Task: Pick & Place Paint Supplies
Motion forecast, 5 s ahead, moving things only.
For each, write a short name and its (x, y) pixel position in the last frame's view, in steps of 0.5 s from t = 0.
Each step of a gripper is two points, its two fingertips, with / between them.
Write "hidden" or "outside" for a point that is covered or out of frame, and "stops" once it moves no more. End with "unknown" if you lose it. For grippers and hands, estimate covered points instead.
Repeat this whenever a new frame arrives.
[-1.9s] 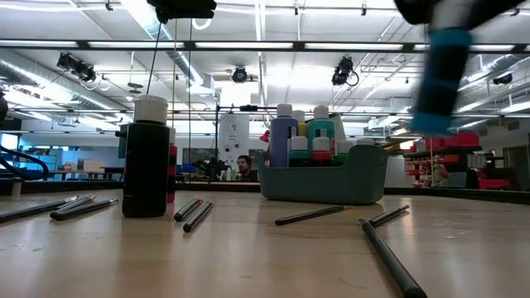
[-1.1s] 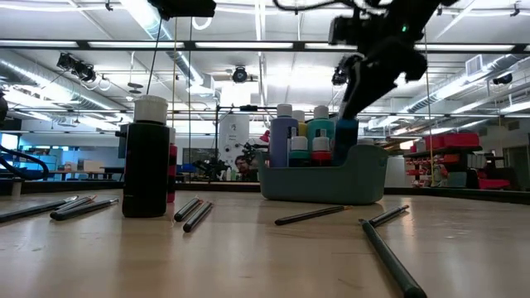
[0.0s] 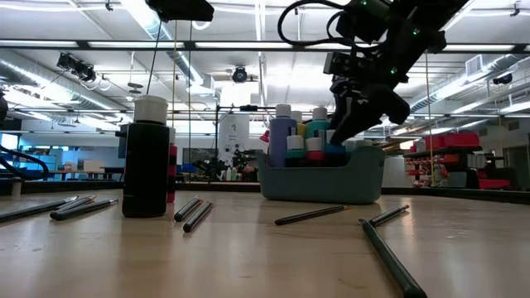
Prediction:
black paint bottle: (147, 157) (147, 157) (147, 157) (147, 157) (147, 157) (147, 157) (148, 157) (152, 157) (258, 65) (342, 108) (364, 156)
robot's left gripper: (212, 18)/(213, 12) (211, 20)/(212, 14) (212, 16)/(212, 8) (210, 20)/(209, 11) (207, 25)/(206, 15) (212, 3)/outside (211, 2)/outside outside outside outside outside
robot's right gripper: (333, 141)/(328, 137) (337, 143)/(331, 140) (335, 143)/(329, 138) (308, 90)/(303, 90) (262, 2)/(252, 20) (191, 29)/(185, 51) (128, 95)/(137, 109) (135, 106)/(139, 114) (237, 35)/(241, 39) (324, 79)/(328, 81) (350, 134)/(354, 134)

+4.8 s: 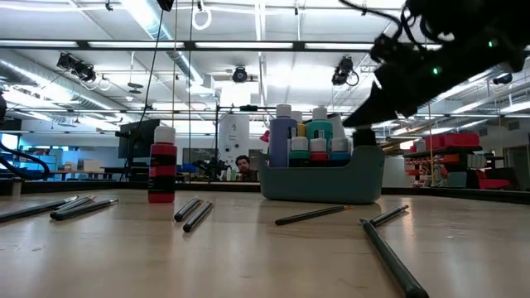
black paint bottle: (364, 150) (365, 165) stops
red paint bottle: (163, 166) (163, 166) (163, 166) (163, 166) (163, 166) (163, 166) (169, 161) (175, 156) (181, 151) (236, 150) (292, 149)
robot's left gripper: outside outside (217, 0)/outside (212, 21)/(210, 10) (183, 109)/(185, 101) (179, 125)/(177, 119) (176, 145)/(173, 142) (178, 148)/(179, 143) (190, 130)/(190, 124) (255, 35)/(258, 25) (315, 92)/(324, 87)
robot's right gripper: (345, 122)/(348, 122) (354, 143)/(358, 143) (349, 136)/(354, 136) (314, 38)/(314, 50) (313, 25)/(310, 37) (313, 29)/(310, 40) (313, 30)/(310, 41) (313, 31)/(310, 42) (313, 31)/(310, 43) (312, 33)/(311, 44) (362, 59)/(359, 66)

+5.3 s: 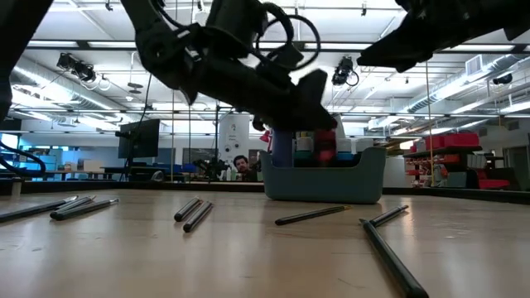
red paint bottle: (325, 149) (327, 161) (332, 169) stops
green paint bottle: hidden hidden hidden hidden hidden hidden hidden hidden hidden (7, 146) (105, 121)
robot's left gripper: (323, 126)/(334, 125) (321, 138)/(333, 139) (325, 109)/(339, 108) (277, 18)/(281, 3) (144, 3)/outside outside outside outside outside outside (98, 98)/(83, 90)
robot's right gripper: (362, 56)/(358, 62) (361, 52)/(356, 57) (359, 47)/(355, 53) stops

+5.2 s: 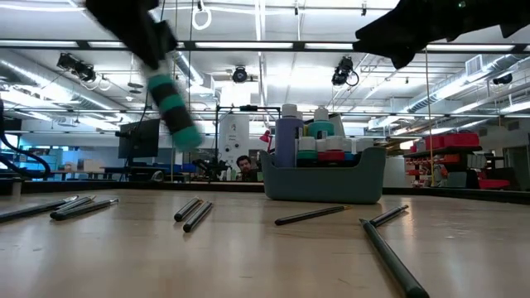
green paint bottle: (171, 105) (290, 91) (339, 124) (351, 161) (356, 169) stops
robot's left gripper: (165, 79)/(155, 70) (280, 49)/(279, 48) (332, 95)/(330, 100) (342, 142)/(334, 151) (363, 125)/(355, 140) (352, 97)/(352, 106) (280, 16)/(279, 13) (212, 48)/(210, 41) (199, 74)/(196, 70) (209, 52)/(204, 52) (216, 21)/(214, 25)
robot's right gripper: (356, 36)/(354, 47) (356, 37)/(353, 46) (356, 41)/(353, 47) (357, 44)/(353, 50) (357, 46)/(354, 51) (357, 46)/(354, 51) (359, 33)/(353, 42) (349, 28)/(341, 37) (318, 7)/(307, 16) (386, 142)/(367, 142) (413, 198)/(390, 191)

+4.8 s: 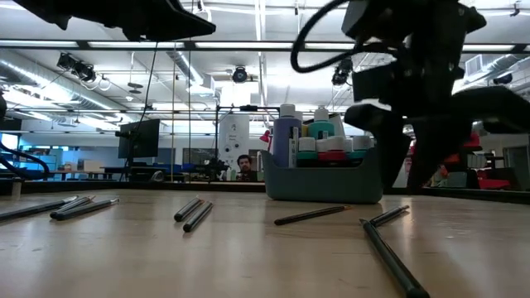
small black paintbrush: (388, 216) (388, 216) (389, 216) (390, 215) (379, 194) (451, 77) hidden hidden (239, 4) (242, 13) (241, 33)
thick black paintbrush: (393, 258) (393, 258) (393, 258) (391, 259) (369, 261) (308, 262) (269, 262) (279, 262) (292, 262) (276, 262) (279, 262)
robot's left gripper: (215, 29)/(212, 31) (217, 23)/(215, 27) (216, 25)/(215, 28) (215, 31)/(214, 33) (216, 31)/(213, 33) (217, 19)/(213, 16) outside (219, 8)/outside outside (270, 12)/outside (269, 23)/(269, 20)
robot's right gripper: (409, 188)/(387, 183) (409, 198)/(392, 194) (410, 199)/(395, 195) (414, 215)/(399, 211) (412, 204)/(410, 204) (479, 77)/(479, 77) (410, 37)/(410, 37) outside outside (262, 2)/(262, 2) (264, 8)/(261, 2)

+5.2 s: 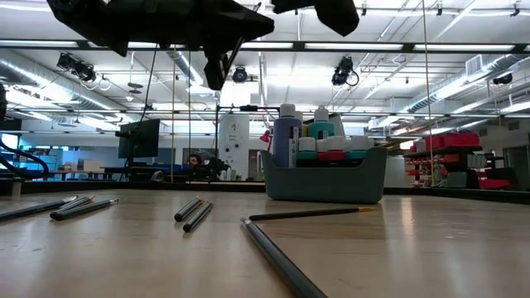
small black paintbrush: (241, 41) (244, 46) (248, 50) (248, 51) (249, 52) (250, 53) (298, 33) (360, 7) hidden hidden hidden
robot's left gripper: (271, 28)/(271, 25) (272, 38)/(272, 35) (272, 40)/(272, 39) (272, 42)/(272, 41) (272, 43)/(272, 41) (272, 44)/(272, 43) (270, 54)/(271, 46) (267, 64)/(269, 54) (267, 65)/(269, 53) (266, 67)/(269, 56) (269, 57)/(272, 45)
robot's right gripper: (278, 11)/(276, 3) outside outside/(282, 4) (260, 18)/(263, 28) (255, 7)/(258, 24) (246, 13)/(248, 20) (262, 8)/(262, 9) outside outside outside outside

